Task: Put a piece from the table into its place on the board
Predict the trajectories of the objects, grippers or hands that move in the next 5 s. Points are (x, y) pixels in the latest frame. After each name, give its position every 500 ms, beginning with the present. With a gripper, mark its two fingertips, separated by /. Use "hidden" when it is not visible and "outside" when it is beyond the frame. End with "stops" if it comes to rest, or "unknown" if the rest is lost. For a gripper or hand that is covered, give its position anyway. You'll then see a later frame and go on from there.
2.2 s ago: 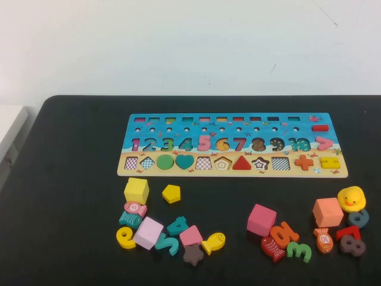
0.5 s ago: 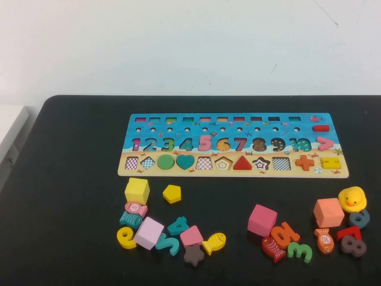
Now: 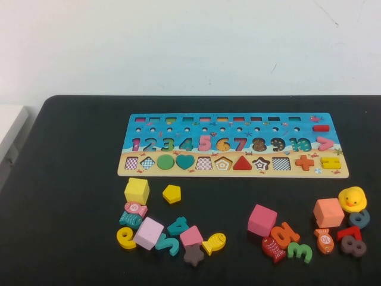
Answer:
yellow pentagon piece: (172, 194) (172, 194) (172, 194) (172, 194) (172, 194) (172, 194) (180, 180) (192, 158) hidden hidden hidden
robot's left gripper: outside (15, 198)/(15, 198) (160, 148)/(162, 148) (187, 171)/(203, 175) (175, 182)/(194, 187) (177, 186)/(193, 190) (177, 185)/(192, 189) (225, 135)/(239, 144) (234, 154)/(246, 165) (237, 152)/(247, 164) (238, 147)/(249, 158)

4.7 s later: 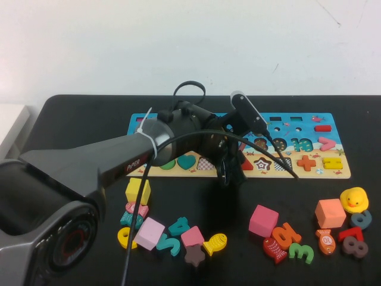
robot's left gripper: (238, 149)/(247, 161) (237, 147)/(248, 158) (224, 152)/(237, 160) (233, 137)/(246, 145) (233, 154)/(245, 164) (236, 151)/(247, 162) (235, 152)/(247, 162) (236, 150)/(249, 158) (235, 150)/(249, 158) (235, 141)/(251, 151) (231, 151)/(232, 151)

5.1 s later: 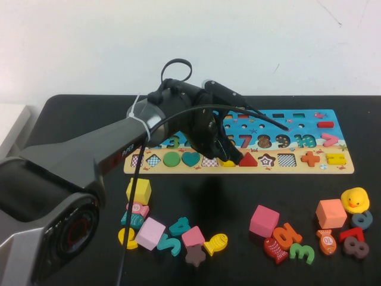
robot's left gripper: (228, 151)/(228, 151) (228, 155)/(228, 155) (224, 160)/(224, 160) (204, 66)/(204, 66) (140, 65)/(141, 65) (20, 202)/(21, 202) outside outside outside outside outside

